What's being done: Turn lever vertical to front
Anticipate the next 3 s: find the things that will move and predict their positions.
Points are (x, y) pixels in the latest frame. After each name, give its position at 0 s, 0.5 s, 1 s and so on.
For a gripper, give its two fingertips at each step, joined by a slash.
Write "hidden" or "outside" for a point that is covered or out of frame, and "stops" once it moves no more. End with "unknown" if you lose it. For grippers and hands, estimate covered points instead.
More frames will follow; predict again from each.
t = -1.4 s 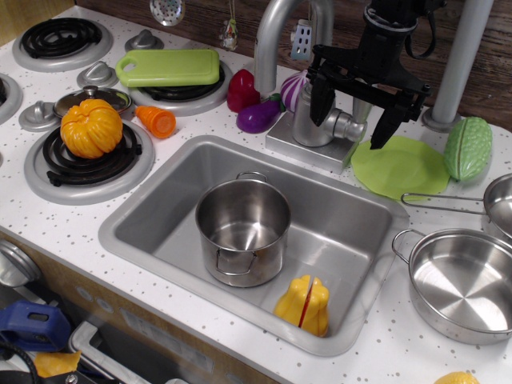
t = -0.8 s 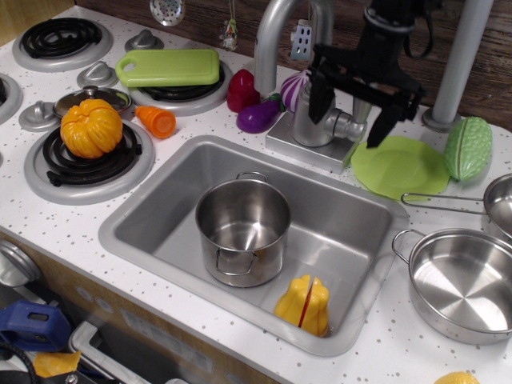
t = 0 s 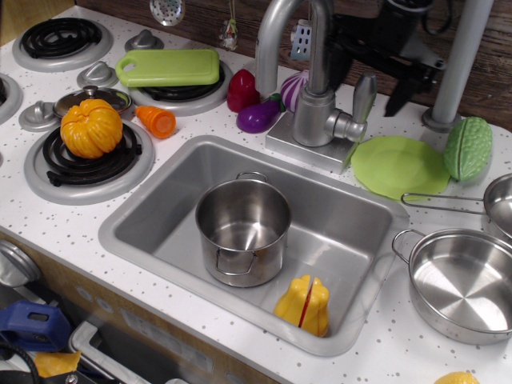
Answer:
silver faucet lever: (362, 105) (362, 105) (362, 105) (356, 112) (350, 121) (346, 135) (343, 147)
black gripper: (331, 94)/(388, 116) (340, 97)/(380, 114) (345, 99)/(375, 114) (337, 113)/(368, 125) (332, 125)/(363, 136) (327, 147)/(357, 157) (323, 162)/(353, 172)

